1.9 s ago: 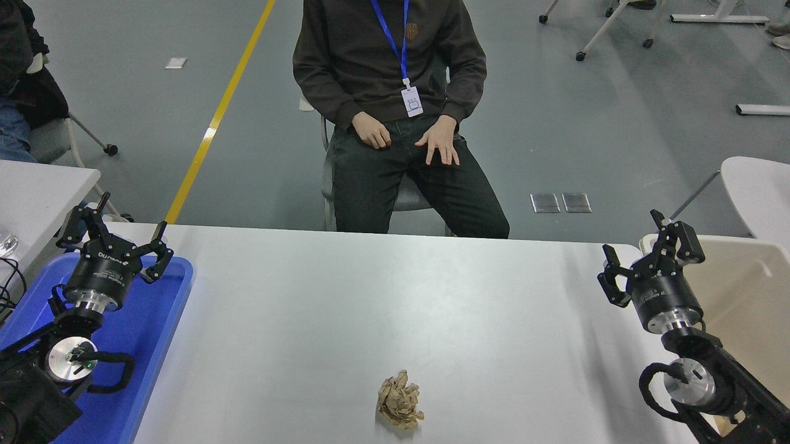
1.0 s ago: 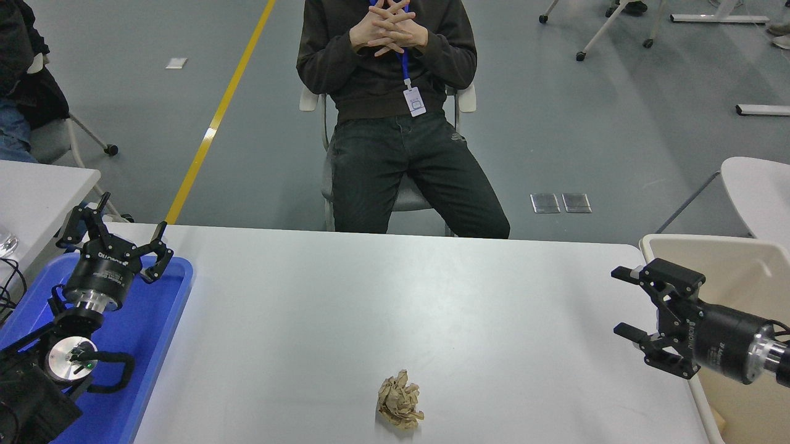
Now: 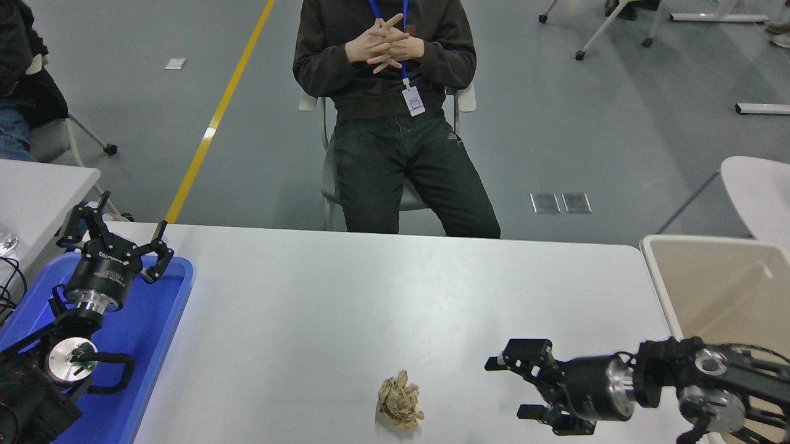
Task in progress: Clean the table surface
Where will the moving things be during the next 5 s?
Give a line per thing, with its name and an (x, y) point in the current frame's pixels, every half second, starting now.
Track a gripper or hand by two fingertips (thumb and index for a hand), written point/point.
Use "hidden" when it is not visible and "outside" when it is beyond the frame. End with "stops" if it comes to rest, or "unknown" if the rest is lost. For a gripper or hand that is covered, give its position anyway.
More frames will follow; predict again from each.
human hand on the left: (381, 21)/(402, 16) (384, 26)/(407, 31) (390, 32)/(409, 42) stops
robot's right gripper: (477, 362)/(506, 407) (439, 365)/(472, 406) (409, 360)/(441, 401) (406, 364)/(441, 404) (377, 389)/(417, 429) (372, 386)/(415, 419) (383, 376)/(427, 404) (375, 385)/(420, 410) (373, 385)/(420, 404) (370, 394)/(401, 405) (387, 403)/(387, 403)

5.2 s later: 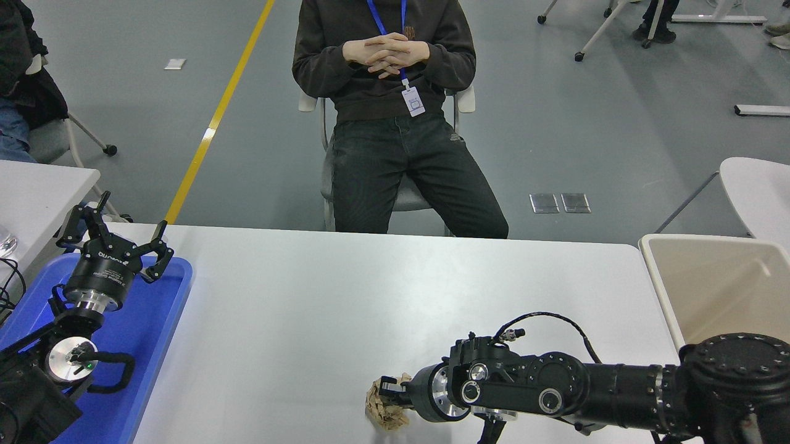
crumpled brown paper ball: (389, 403) (334, 408) (383, 315) (456, 230) (616, 193) (742, 205) hidden hidden hidden (780, 337) (781, 334)
robot's right gripper: (384, 406)/(384, 406) (331, 405)/(331, 405) (358, 313)/(358, 313) (465, 215)/(465, 215) (629, 182)/(629, 182) (757, 199)/(757, 199) outside outside outside outside outside

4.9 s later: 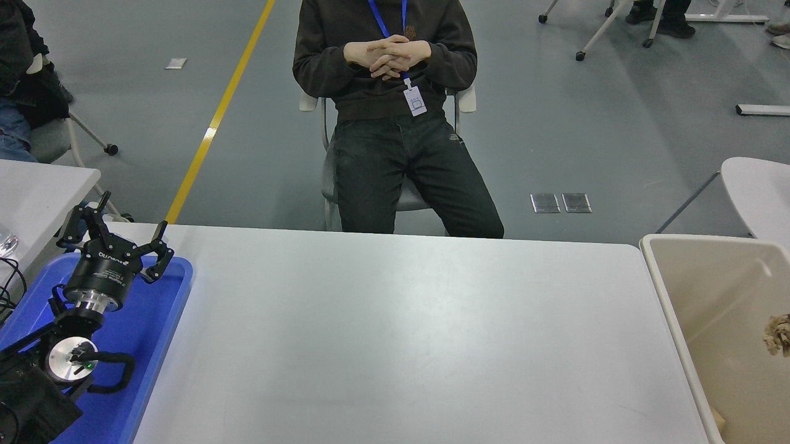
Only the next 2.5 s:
robot's right gripper: outside outside outside outside/(768, 254) (753, 175)/(705, 212) (676, 176)/(625, 202)

